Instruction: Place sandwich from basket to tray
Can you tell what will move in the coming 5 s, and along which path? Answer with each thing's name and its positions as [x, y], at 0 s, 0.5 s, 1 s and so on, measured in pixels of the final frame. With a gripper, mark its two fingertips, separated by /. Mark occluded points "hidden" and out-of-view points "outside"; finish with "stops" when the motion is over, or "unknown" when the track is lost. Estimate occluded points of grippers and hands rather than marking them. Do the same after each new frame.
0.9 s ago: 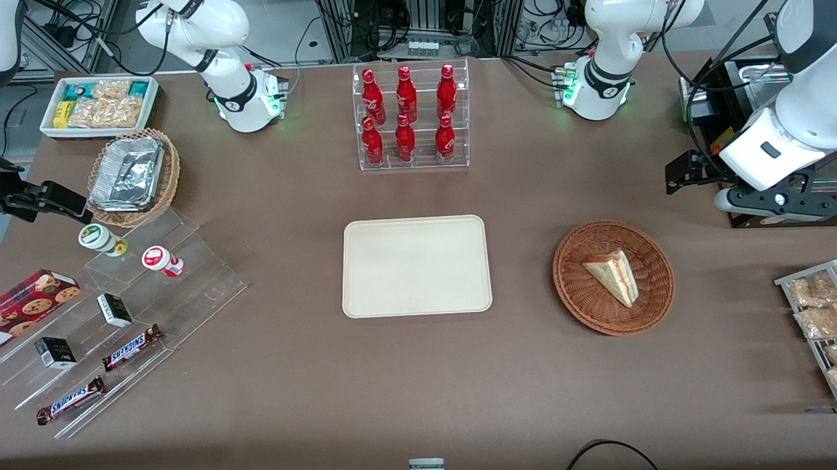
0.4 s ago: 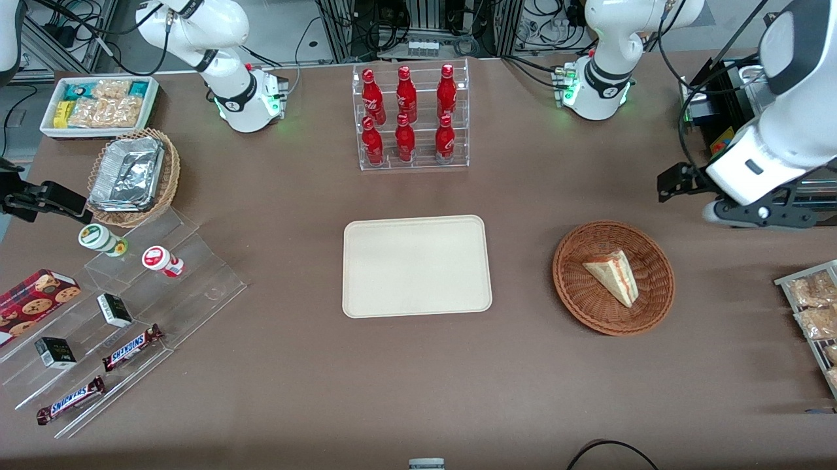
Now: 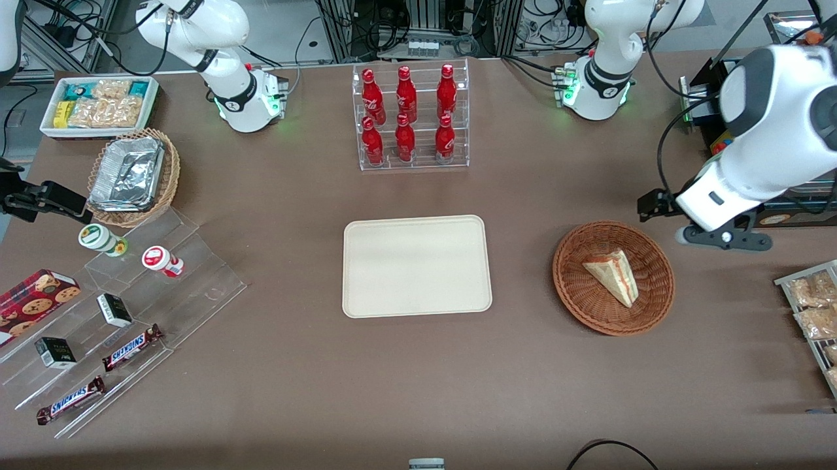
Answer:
triangular sandwich: [613, 277] [613, 277] [613, 277] [613, 277] [613, 277] [613, 277] [613, 277] [582, 276] [511, 273] [442, 270] [421, 266]
gripper: [643, 218]/[690, 223] [621, 240]/[663, 243] [612, 256]/[648, 249] [612, 276]/[636, 253] [605, 277]/[628, 254] [601, 274]/[621, 254] [610, 268]/[618, 261] [588, 266]/[595, 262] [507, 260]/[515, 258] [437, 252]/[444, 251] [413, 249]/[420, 249]

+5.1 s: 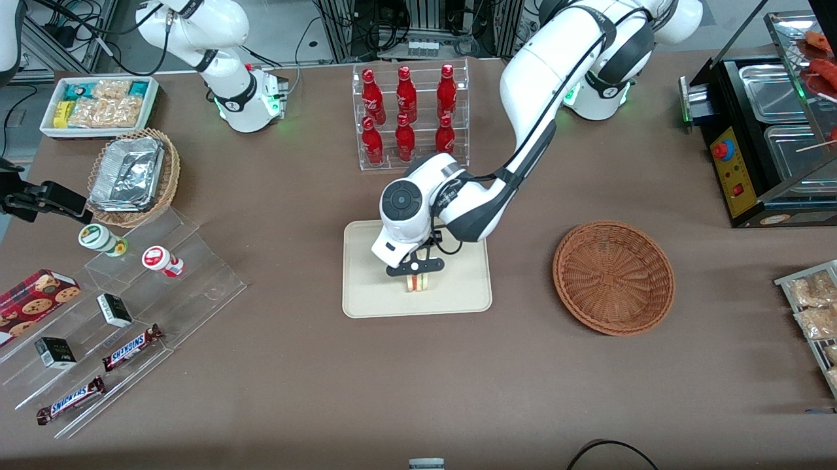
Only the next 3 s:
gripper: [413, 250]/[419, 249] [414, 250]/[421, 249] [396, 255]/[426, 248] [405, 253]/[443, 247] [494, 266]/[537, 264] [579, 249]/[625, 253] [647, 207]/[696, 214]

